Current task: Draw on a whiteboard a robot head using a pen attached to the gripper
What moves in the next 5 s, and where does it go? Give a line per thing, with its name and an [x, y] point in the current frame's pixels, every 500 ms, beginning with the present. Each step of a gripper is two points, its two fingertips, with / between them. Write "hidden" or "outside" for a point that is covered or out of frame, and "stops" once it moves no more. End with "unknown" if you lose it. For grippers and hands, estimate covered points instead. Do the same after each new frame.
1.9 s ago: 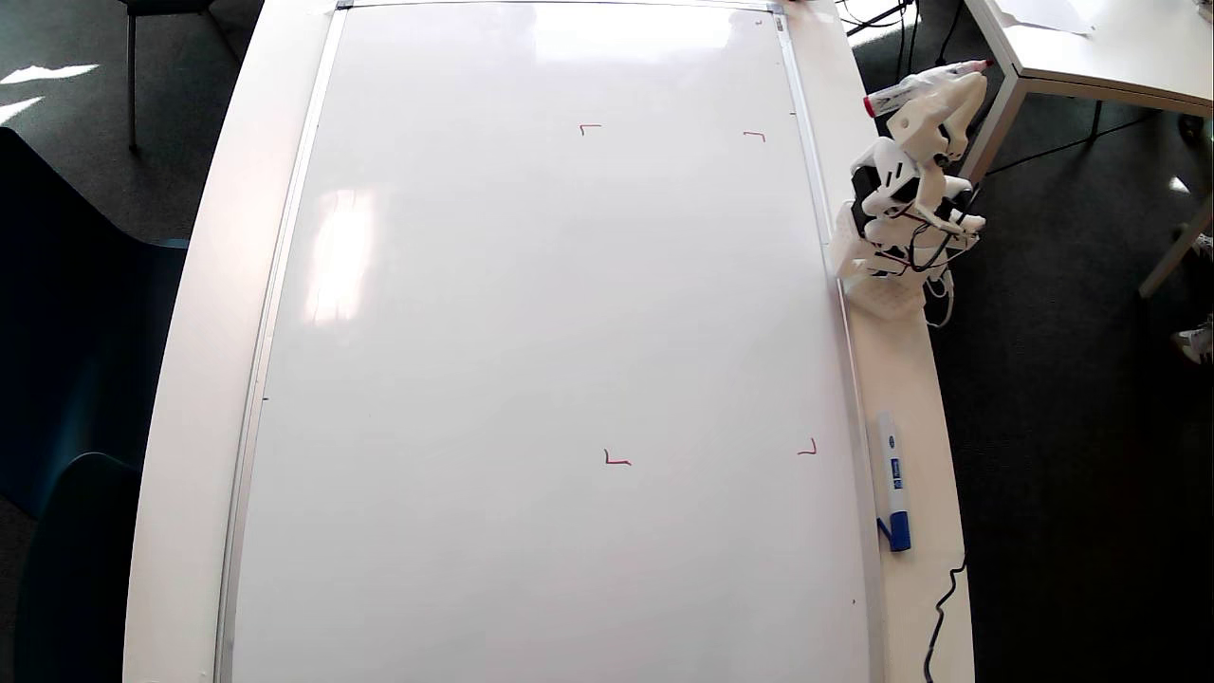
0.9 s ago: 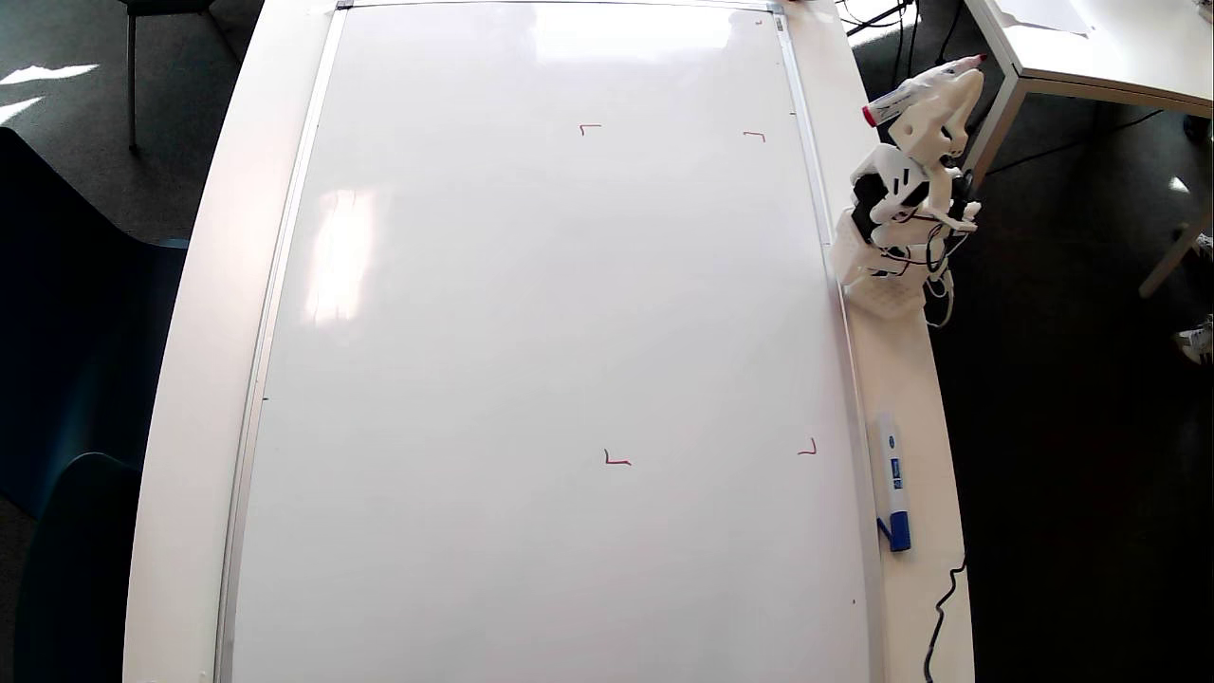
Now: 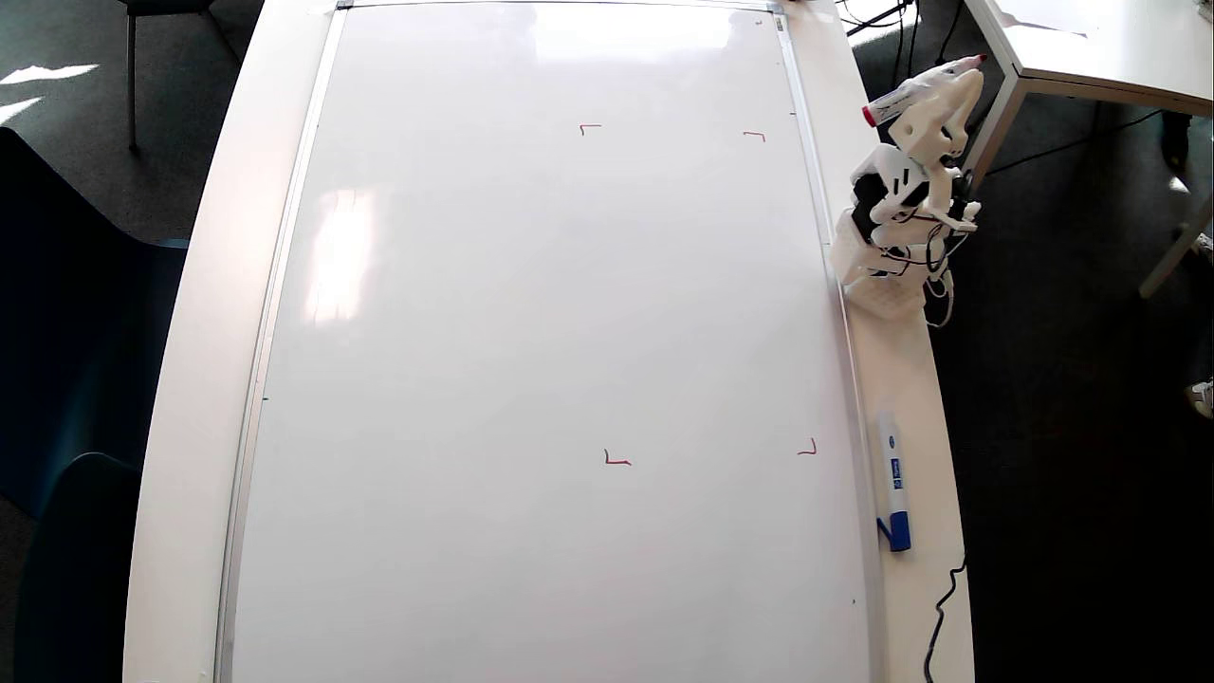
white marker with red cap: [922, 87] [922, 87] [922, 87] [923, 79] [923, 70] [910, 47] [845, 31] [747, 60] [716, 120] [728, 173] [739, 226]
gripper: [980, 75]/[980, 74] [980, 75]/[980, 74] [980, 74]/[980, 74] [980, 74]/[980, 74] [977, 61]/[977, 60] [968, 24]/[968, 23] outside [786, 1]/[786, 1] [637, 170]/[637, 170] [672, 254]/[672, 254] [722, 265]/[722, 265]

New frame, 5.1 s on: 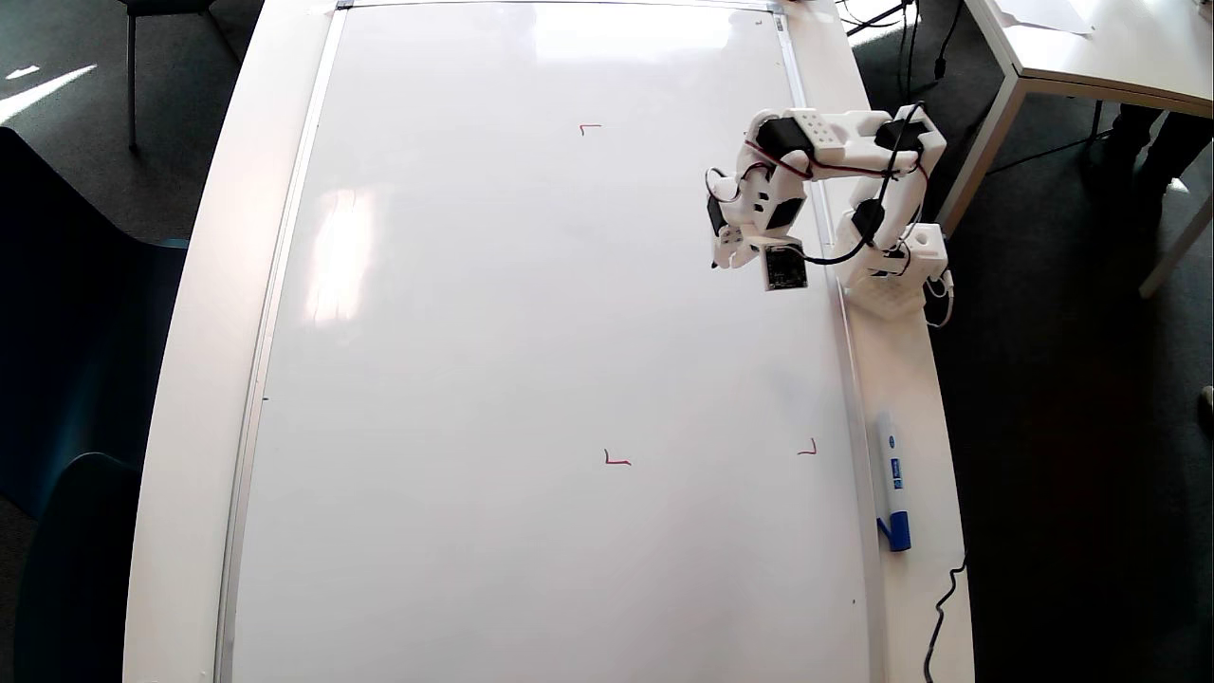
white marker with red cap: [742, 237] [707, 281] [693, 308] [685, 330] [680, 335] [675, 340] [683, 336] [730, 330] [773, 316] [768, 284] [767, 221]
gripper: [721, 274]/[721, 274] [699, 320]/[699, 320] [663, 349]/[663, 349] [669, 368]/[669, 368] [656, 380]/[656, 380] [656, 380]/[656, 380] [671, 376]/[670, 376] [721, 363]/[721, 363] [770, 351]/[770, 351] [754, 322]/[754, 321] [732, 259]/[732, 259]

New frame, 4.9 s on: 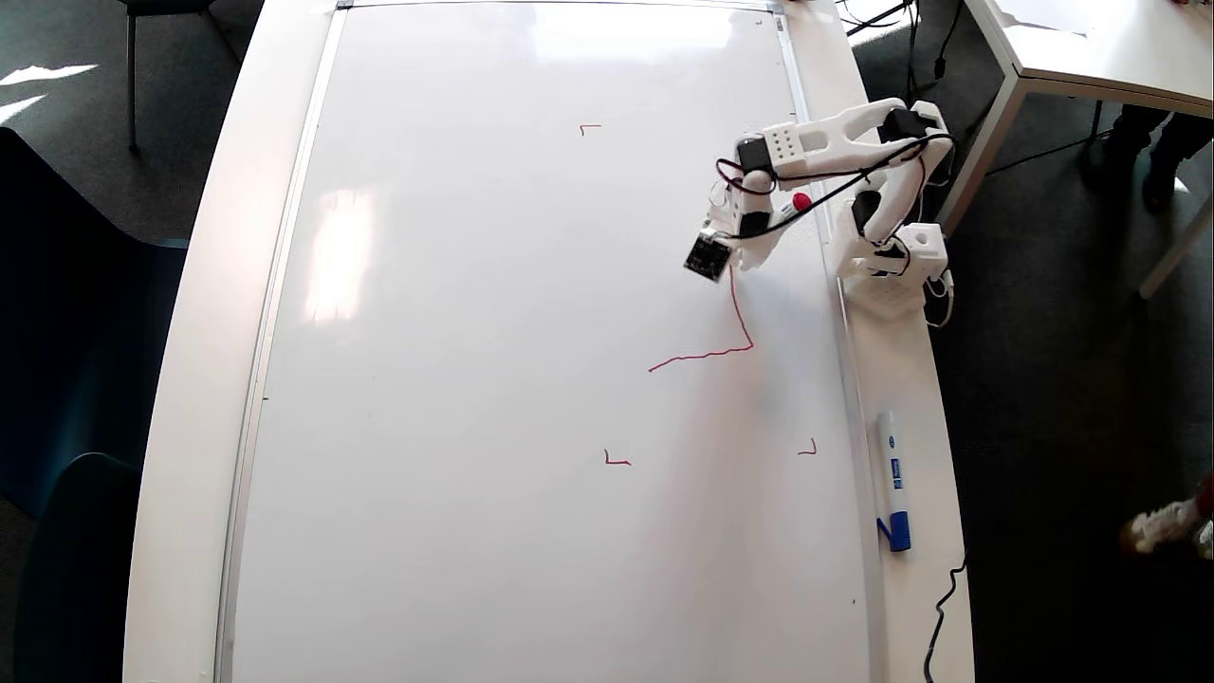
white marker with red cap: [766, 230] [772, 188] [735, 186] [698, 184] [677, 192] [678, 228] [679, 265] [685, 299] [699, 330] [712, 313] [704, 283]
gripper: [734, 273]/[734, 273] [738, 220]/[738, 219] [719, 198]/[720, 198] [655, 216]/[655, 216] [632, 222]/[632, 222] [621, 239]/[621, 239] [627, 300]/[627, 300] [645, 361]/[645, 361] [658, 386]/[658, 386] [652, 361]/[652, 361] [653, 318]/[653, 318]

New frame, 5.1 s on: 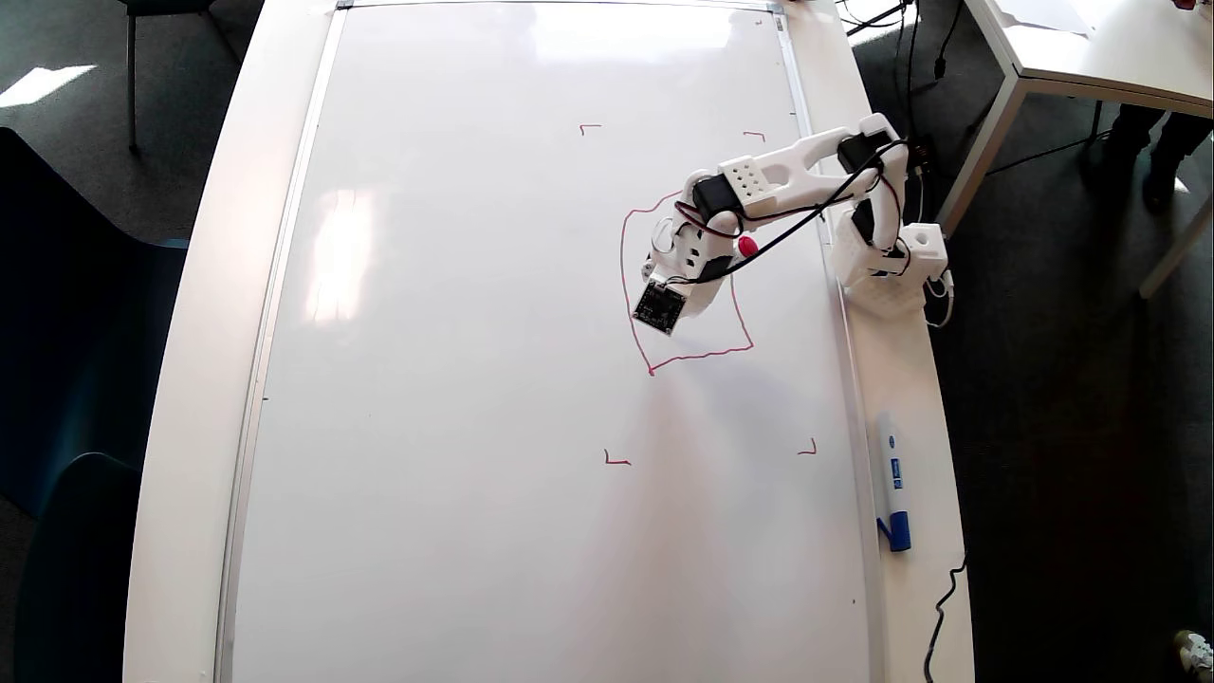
white marker with red cap: [702, 277] [708, 287] [714, 298] [719, 298] [720, 290] [713, 282] [707, 282] [713, 297] [709, 279] [704, 231] [703, 209]
gripper: [654, 319]/[654, 319] [670, 332]/[670, 332] [673, 341]/[673, 340] [673, 343]/[673, 343] [686, 338]/[686, 338] [675, 316]/[675, 315] [663, 326]/[663, 326] [675, 348]/[675, 348] [654, 325]/[654, 325] [653, 261]/[653, 261] [652, 231]/[652, 231]

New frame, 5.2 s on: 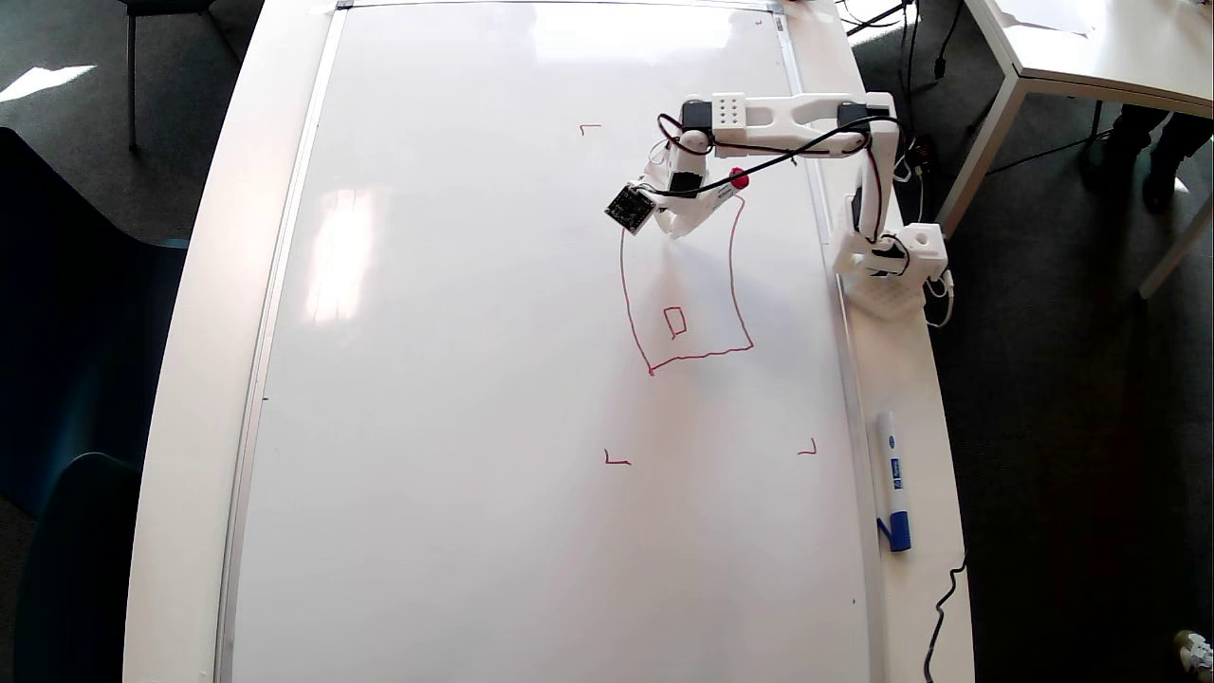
white marker with red cap: [704, 207] [698, 206] [695, 222] [698, 227] [704, 220] [711, 213] [706, 206] [700, 199] [694, 191] [725, 207] [742, 234]
gripper: [654, 232]/[654, 232] [655, 237]/[655, 236] [651, 262]/[651, 262] [664, 276]/[664, 276] [676, 269]/[676, 269] [680, 246]/[680, 246] [669, 241]/[669, 241] [658, 234]/[658, 233] [647, 221]/[647, 221] [670, 247]/[670, 247] [704, 277]/[704, 277]

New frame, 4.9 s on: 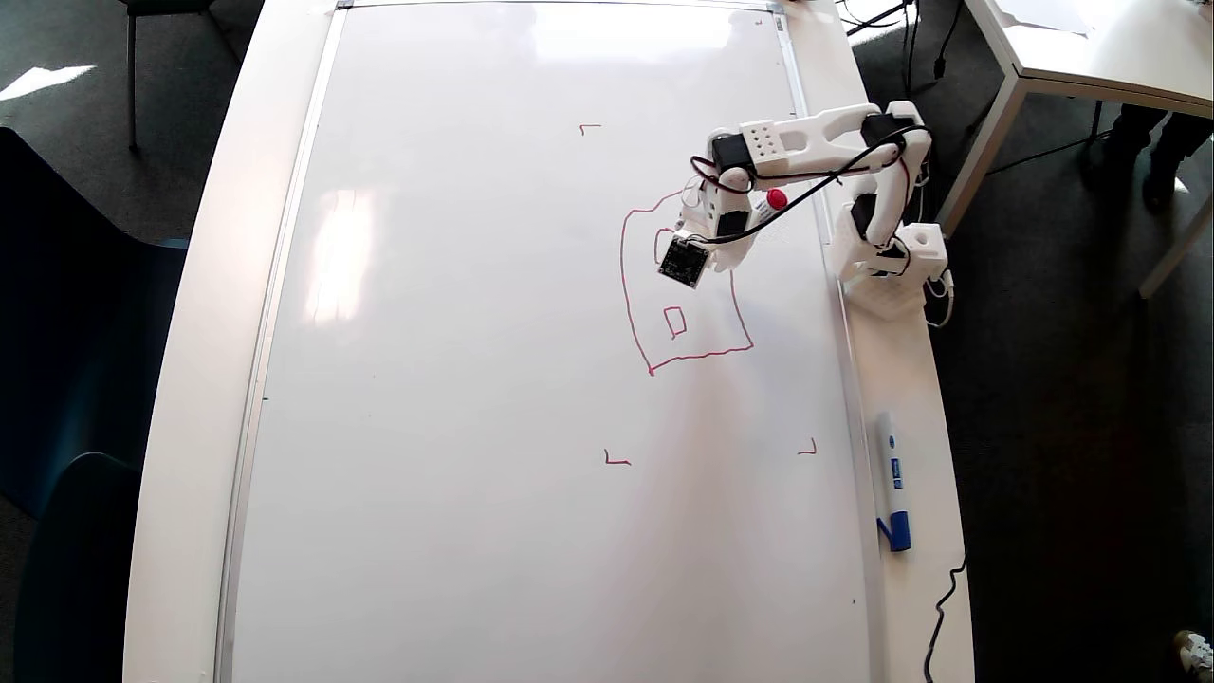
white marker with red cap: [742, 231] [744, 243] [721, 251] [719, 254] [725, 256] [723, 239] [734, 239] [733, 245] [731, 250] [726, 238] [704, 228]
gripper: [698, 273]/[698, 272] [706, 285]/[706, 285] [681, 291]/[681, 291] [685, 294]/[685, 294] [694, 295]/[694, 295] [690, 277]/[690, 276] [710, 279]/[710, 279] [716, 290]/[716, 290] [696, 294]/[696, 294] [677, 272]/[677, 272] [646, 267]/[646, 267]

